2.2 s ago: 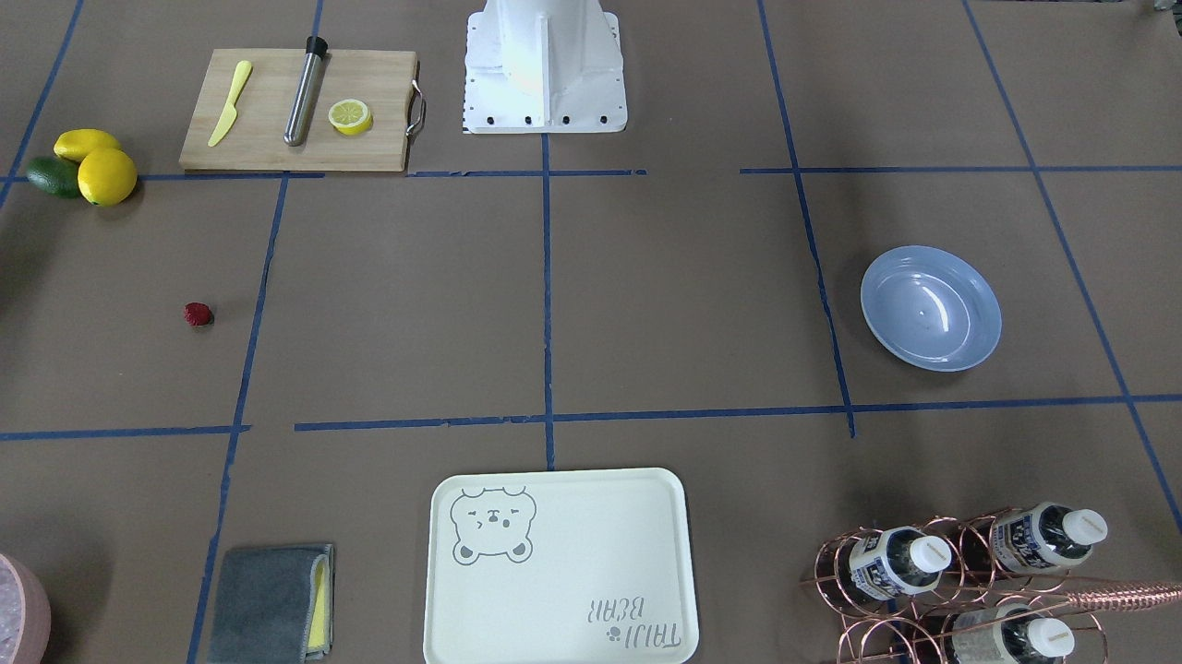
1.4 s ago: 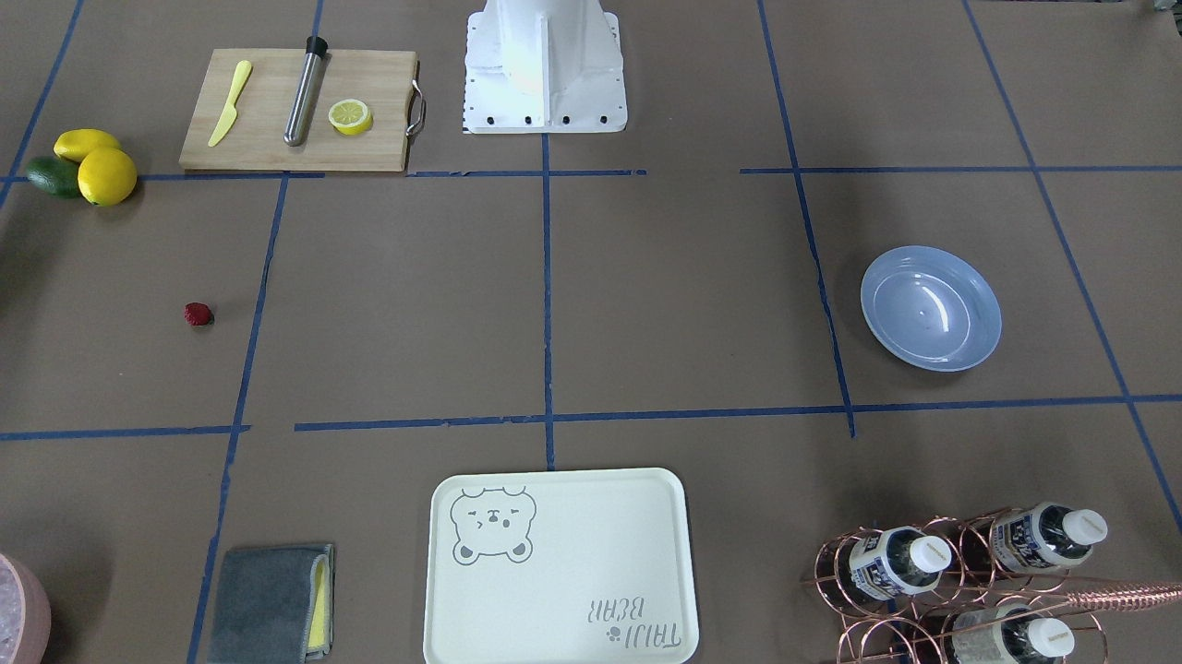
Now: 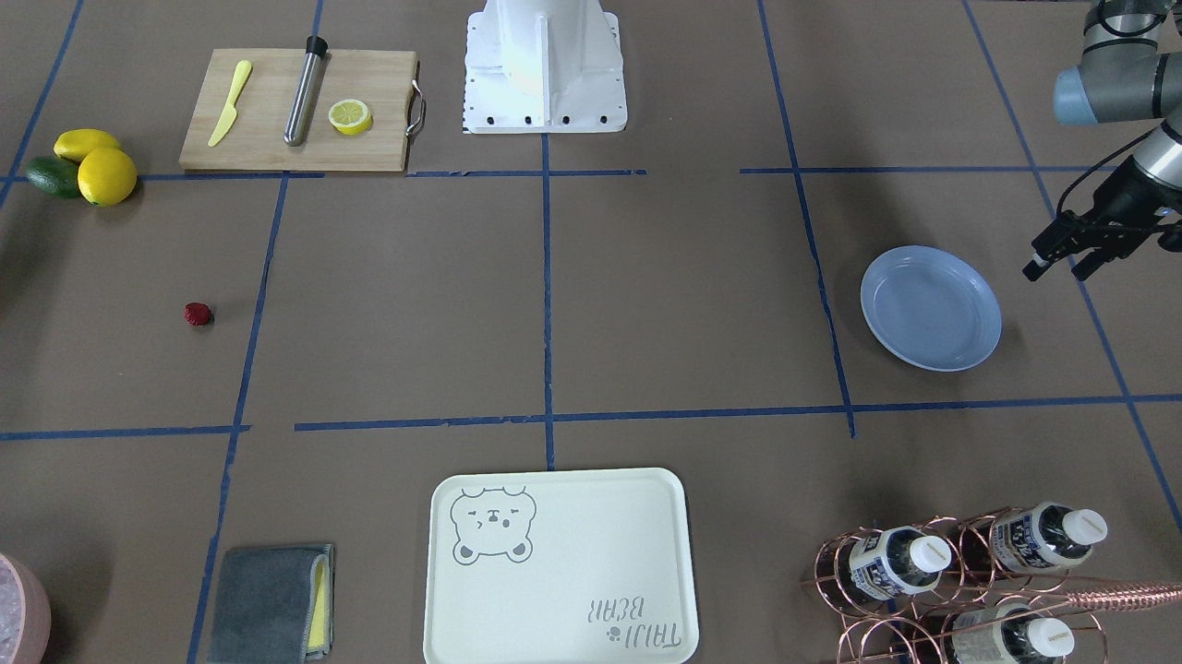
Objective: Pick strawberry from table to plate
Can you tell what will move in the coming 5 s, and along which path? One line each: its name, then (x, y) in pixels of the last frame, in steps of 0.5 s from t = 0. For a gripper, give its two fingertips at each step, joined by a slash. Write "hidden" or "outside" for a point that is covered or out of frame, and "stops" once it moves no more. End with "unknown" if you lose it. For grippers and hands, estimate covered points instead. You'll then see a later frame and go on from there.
blue plate: (931, 308) (931, 308) (931, 308) (931, 308) (934, 299) (937, 289) (911, 297) (829, 330) (726, 320) (623, 310) (545, 303)
robot's left gripper: (1078, 277)/(1031, 276) (1025, 298)/(981, 299) (1014, 305)/(976, 307) (1007, 310)/(976, 312) (991, 314)/(980, 314) (980, 289)/(978, 289) (999, 285)/(996, 285) (890, 306)/(887, 307) (720, 300)/(718, 301) (630, 277)/(627, 277) (606, 268)/(600, 270)
robot's right gripper: outside outside outside outside outside outside outside (34, 320)/outside (123, 326)/(58, 328) (149, 318)/(85, 321) (159, 312)/(94, 316)

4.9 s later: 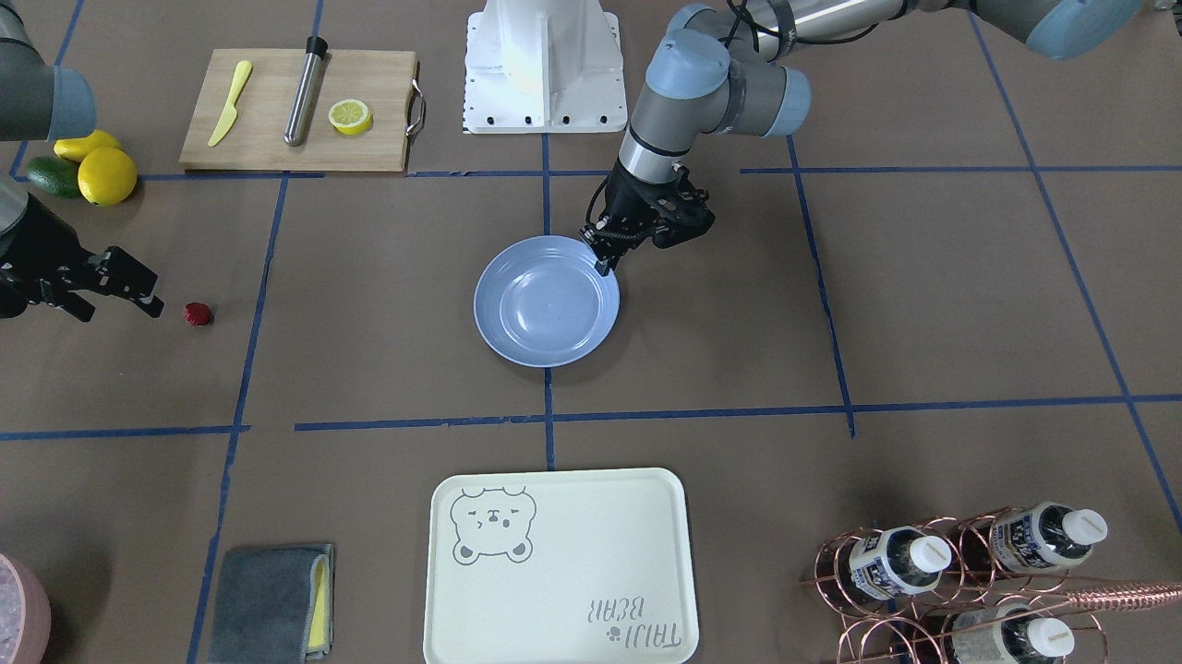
red strawberry: (198, 314) (198, 314) (198, 314) (198, 314) (198, 314) (198, 314) (196, 314) (189, 319) (295, 307) (397, 302) (493, 311)
robot's left gripper: (607, 269)/(602, 271) (648, 255)/(615, 263) (724, 253)/(668, 268) (752, 253)/(696, 269) (762, 254)/(707, 271) (765, 254)/(710, 271) (767, 254)/(711, 272) (772, 254)/(716, 272) (845, 261)/(780, 278) (992, 279)/(911, 288) (1123, 283)/(1031, 288)
robot's right gripper: (157, 313)/(92, 317) (174, 310)/(109, 314) (213, 307)/(148, 311) (226, 308)/(166, 312) (227, 311)/(174, 314) (222, 314)/(174, 317) (217, 316)/(178, 318) (199, 321)/(176, 323) (266, 322)/(242, 324) (425, 298)/(400, 300) (521, 312)/(499, 314)

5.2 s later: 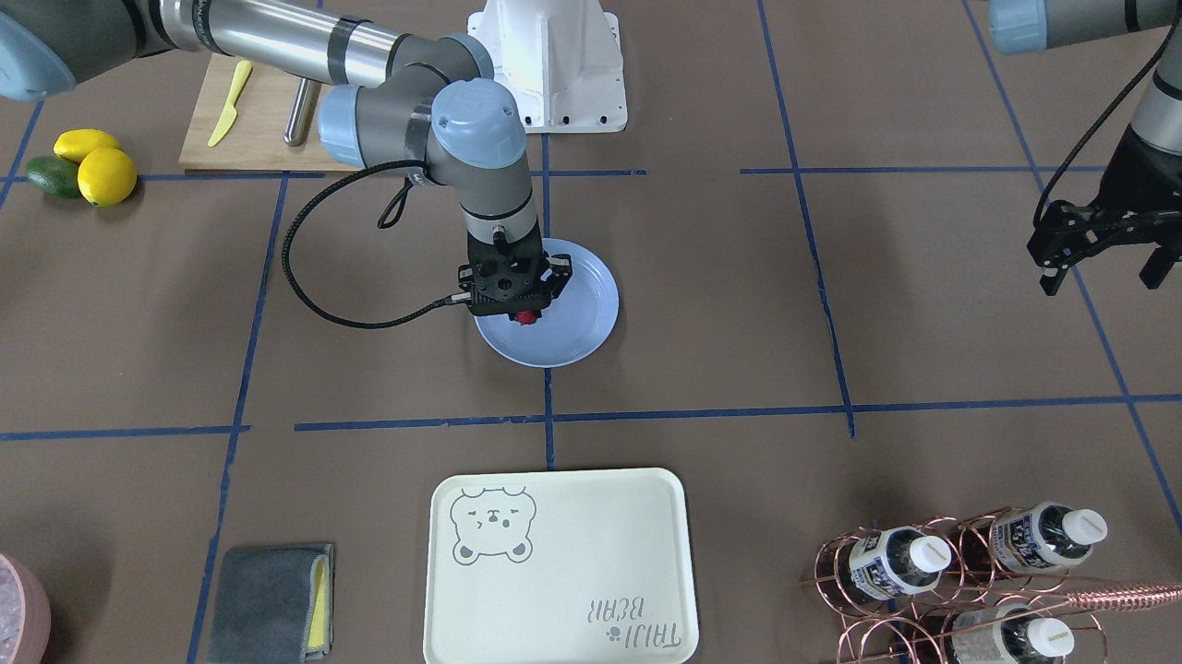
robot's left gripper: (1143, 284)/(1050, 289) (1168, 293)/(1073, 297) (1172, 295)/(1077, 300) (1173, 295)/(1078, 300) outside/(1113, 305) outside outside outside stops
robot's right gripper: (535, 316)/(513, 319) (547, 311)/(526, 314) (552, 306)/(530, 308) (578, 297)/(516, 302) (514, 296)/(442, 300) (222, 293)/(128, 308) outside outside outside outside outside

